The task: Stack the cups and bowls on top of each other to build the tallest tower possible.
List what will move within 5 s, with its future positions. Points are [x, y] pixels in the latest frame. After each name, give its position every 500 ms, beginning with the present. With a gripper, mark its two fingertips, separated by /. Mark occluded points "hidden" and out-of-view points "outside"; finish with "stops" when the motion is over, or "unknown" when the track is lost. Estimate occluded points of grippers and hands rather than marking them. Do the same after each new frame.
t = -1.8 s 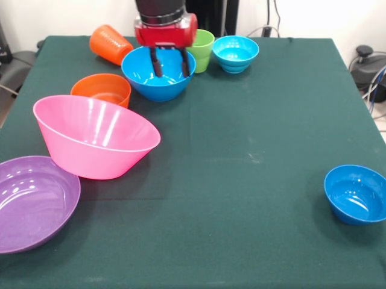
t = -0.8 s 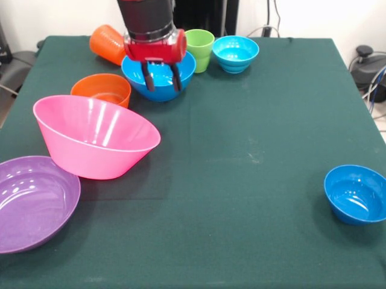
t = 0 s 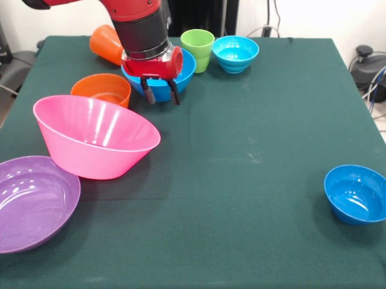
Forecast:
large pink bowl: [95, 137] [95, 137] [95, 137] [95, 137] [95, 137] [95, 137] [95, 137] [95, 137] [95, 137] [95, 137] [109, 138]
gripper: [175, 104]/[156, 103] [174, 104]/[155, 102] [170, 113]/[152, 111] [168, 115]/[151, 113] [146, 98]/[126, 97] [133, 85]/[111, 82] [137, 88]/[116, 86] [150, 102]/[129, 101] [153, 106]/[131, 106] [155, 107]/[134, 106] [166, 126]/[144, 126]

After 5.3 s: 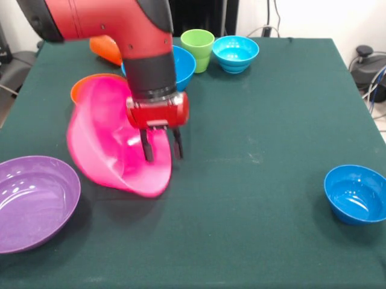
large pink bowl: [118, 139] [117, 157] [112, 172] [111, 179] [110, 182] [109, 184] [108, 184] [110, 182] [113, 180] [112, 179] [105, 169]
gripper: [179, 161]/[157, 163] [173, 188]/[151, 190] [170, 202]/[147, 206] [170, 207]/[147, 211] [171, 210]/[147, 213] [172, 208]/[148, 212] [170, 202]/[146, 205] [159, 183]/[136, 184] [150, 155]/[127, 155] [149, 152]/[125, 152] [153, 163]/[130, 163]

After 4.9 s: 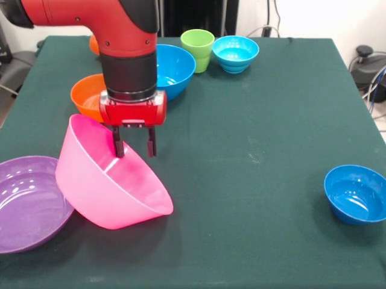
large pink bowl: [109, 176] [97, 156] [96, 162] [94, 166] [98, 178] [94, 173] stops
shallow purple bowl: [28, 204] [23, 207] [20, 209] stops
gripper: [150, 156]/[127, 156] [155, 175]/[132, 176] [154, 178]/[131, 179] [154, 166]/[131, 167] [161, 111]/[137, 110] [154, 96]/[128, 94] [129, 93]/[106, 91] [130, 89]/[107, 88] [135, 74]/[110, 75] [122, 45]/[99, 47] [103, 36]/[81, 38]

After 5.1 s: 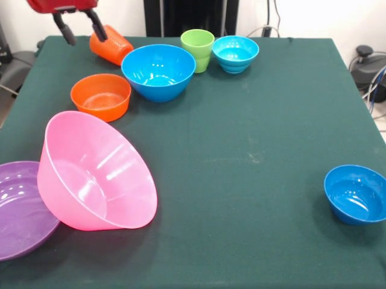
gripper: [101, 41]/[79, 44] [107, 87]/[85, 92] [126, 97]/[105, 103] [108, 98]/[85, 103] [81, 86]/[53, 90] [79, 87]/[50, 91] [47, 103]/[15, 110] [6, 112]/outside outside [14, 161]/outside [38, 179]/[5, 188]

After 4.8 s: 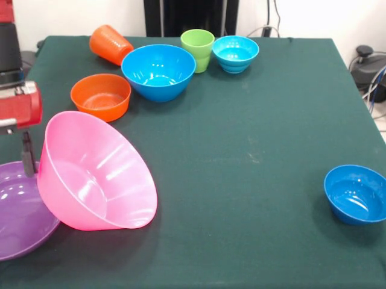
large pink bowl: [95, 173] [106, 166] [175, 148] [194, 136] [175, 156] [145, 172] [144, 161] [143, 170] [141, 173] stops
gripper: [31, 175]/outside [52, 181]/[21, 189] [116, 161]/[89, 166] [170, 140]/[143, 140] [121, 134]/[92, 132] [123, 107]/[96, 104] [157, 96]/[133, 93] [160, 97]/[136, 93] [114, 115]/[90, 111] [120, 123]/[97, 120] [122, 129]/[100, 126]

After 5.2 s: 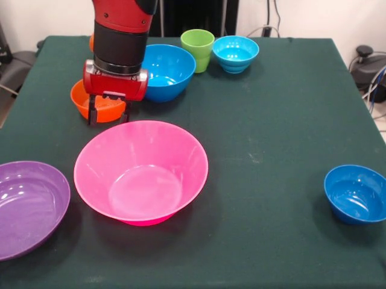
gripper: [122, 129]/[99, 126] [121, 129]/[98, 127] [114, 123]/[90, 120] [112, 86]/[87, 80] [102, 80]/[77, 74] [110, 99]/[85, 94] [125, 116]/[102, 112] [132, 128]/[109, 125] [127, 129]/[105, 125] [118, 127]/[96, 123] [118, 117]/[96, 113]

